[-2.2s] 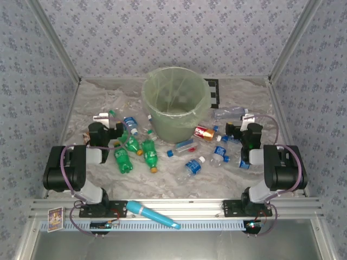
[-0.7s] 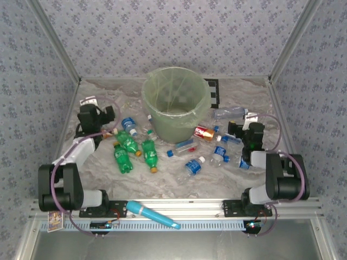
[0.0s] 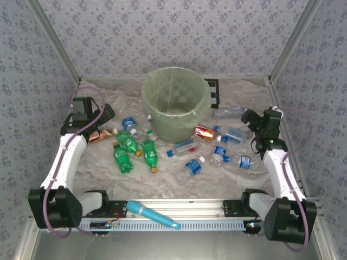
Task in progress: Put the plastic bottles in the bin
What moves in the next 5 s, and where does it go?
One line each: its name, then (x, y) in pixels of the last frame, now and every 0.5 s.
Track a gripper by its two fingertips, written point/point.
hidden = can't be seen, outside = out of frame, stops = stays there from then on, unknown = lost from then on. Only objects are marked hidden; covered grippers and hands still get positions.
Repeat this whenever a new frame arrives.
clear unlabeled bottle: (230, 113) (230, 114) (230, 115) (230, 115) (236, 108) (240, 81) (219, 85) (192, 97) (172, 108) (177, 114) (179, 114)
robot's left gripper: (90, 122)/(107, 111) (100, 129)/(118, 121) (101, 131)/(119, 122) (101, 133)/(120, 125) (104, 122)/(123, 114) (107, 120)/(127, 113) (107, 126)/(126, 118) (102, 127)/(121, 120) (102, 136)/(121, 129) (108, 150)/(126, 142) (114, 164)/(128, 158)
robot's right gripper: (249, 114)/(265, 126) (237, 107)/(249, 118) (230, 105)/(237, 118) (231, 110)/(234, 120) (235, 106)/(237, 114) (244, 75)/(249, 84) (200, 57)/(210, 60) (159, 80)/(170, 76) (154, 81)/(175, 73) (162, 77)/(184, 70) (166, 81)/(188, 73)

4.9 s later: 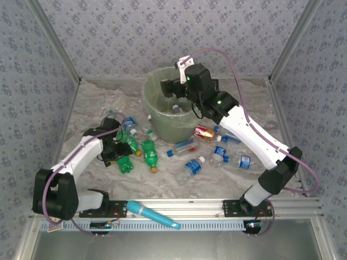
green soda bottle: (123, 159) (121, 159) (120, 154) (115, 114) (143, 82) hidden hidden hidden hidden (183, 116) (183, 116)
robot's left gripper: (114, 162)/(128, 155) (119, 165)/(128, 160) (117, 161)/(126, 155) (113, 122)/(122, 117) (140, 90)/(149, 87) (154, 91)/(164, 88) (146, 92)/(165, 88) (130, 102)/(150, 97) (125, 109)/(145, 104) (122, 115)/(141, 108) (119, 115)/(139, 108)
robot's right gripper: (166, 81)/(188, 74) (167, 81)/(189, 74) (168, 80)/(190, 73) (173, 82)/(195, 75) (192, 81)/(215, 77) (204, 86)/(228, 83) (208, 89)/(230, 89) (233, 110)/(251, 121) (239, 141)/(251, 159) (237, 150)/(245, 167) (235, 154)/(241, 169)

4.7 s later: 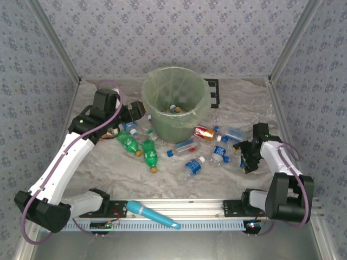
green soda bottle: (183, 116) (183, 116) (183, 116) (183, 116) (183, 116) (183, 116) (166, 112) (165, 114) stops
water bottle with blue label and cap: (243, 162) (243, 161) (251, 151) (230, 105) (199, 79) (184, 95) hidden hidden hidden hidden hidden
robot's left gripper: (121, 115)/(140, 108) (119, 114)/(138, 107) (119, 114)/(138, 107) (117, 114)/(137, 108) (113, 121)/(133, 116) (108, 120)/(128, 114) (110, 117)/(130, 111) (109, 120)/(129, 114) (95, 138)/(109, 125) (103, 139)/(113, 127) (118, 146)/(128, 136)
robot's right gripper: (236, 152)/(243, 168) (236, 156)/(241, 169) (247, 144)/(251, 156) (238, 99)/(249, 107) (190, 75)/(204, 77) (178, 85)/(192, 84) (174, 93)/(196, 91) (177, 90)/(199, 89) (182, 90)/(205, 89) (191, 93)/(214, 92) (200, 96)/(223, 96)

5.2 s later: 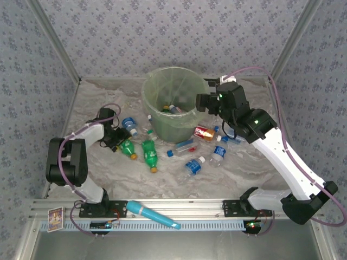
green soda bottle: (125, 145) (125, 126) (125, 108) (145, 91) (162, 93) (167, 104) (172, 107) (177, 110) stops
robot's left gripper: (120, 147)/(128, 139) (116, 138)/(124, 131) (111, 111)/(118, 105) (142, 84)/(151, 81) (157, 83)/(167, 82) (152, 83)/(172, 82) (137, 86)/(158, 82) (101, 118)/(117, 105) (92, 142)/(100, 126) (90, 145)/(95, 130) (91, 145)/(94, 135)
robot's right gripper: (202, 97)/(225, 98) (200, 92)/(223, 93) (193, 88)/(216, 89) (208, 94)/(232, 95) (208, 103)/(232, 103) (207, 104)/(231, 103) (209, 104)/(233, 103) (195, 110)/(218, 106) (175, 123)/(196, 111) (166, 122)/(186, 109) (160, 118)/(180, 105)

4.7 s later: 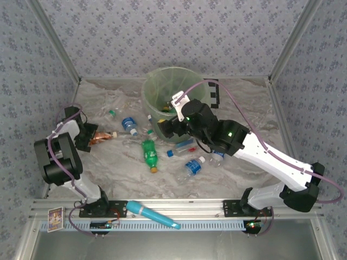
brown drink bottle: (99, 138) (103, 129) (107, 121) (114, 112) (131, 99) (148, 85) (161, 77) (158, 93) (170, 106) stops
robot's left gripper: (90, 148)/(94, 133) (91, 143)/(94, 133) (86, 128)/(90, 118) (102, 108)/(109, 99) (103, 93)/(112, 86) (129, 72)/(140, 68) (155, 60)/(168, 63) (150, 65)/(168, 72) (146, 70)/(169, 76) (141, 85)/(164, 87) (130, 93)/(153, 92)
robot's right gripper: (162, 120)/(183, 107) (159, 115)/(180, 102) (161, 101)/(184, 92) (150, 84)/(175, 78) (162, 86)/(187, 80) (200, 84)/(225, 82) (205, 89)/(230, 87) (207, 91)/(232, 89) (212, 88)/(236, 89) (233, 102)/(250, 114) (229, 120)/(240, 137)

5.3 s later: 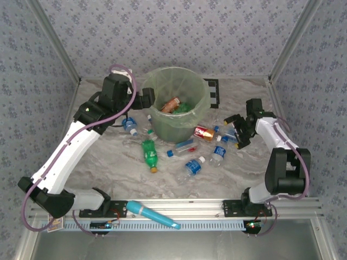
clear bottle with pale blue label: (232, 133) (231, 130) (230, 126) (235, 115) (242, 101) (239, 82) (200, 72) hidden hidden (164, 109) (162, 109)
robot's left gripper: (127, 94)/(149, 93) (121, 97)/(143, 94) (115, 100)/(137, 96) (112, 101)/(134, 97) (110, 102)/(133, 98) (112, 104)/(134, 100) (107, 108)/(129, 104) (103, 110)/(125, 106) (101, 111)/(124, 107) (101, 111)/(124, 107) (107, 111)/(129, 107)
robot's right gripper: (227, 126)/(235, 143) (228, 123)/(235, 141) (230, 115)/(236, 129) (231, 117)/(235, 126) (243, 101)/(247, 111) (245, 68)/(253, 78) (195, 63)/(208, 62) (165, 87)/(175, 78) (159, 99)/(176, 82) (159, 96)/(178, 80) (172, 85)/(194, 73)

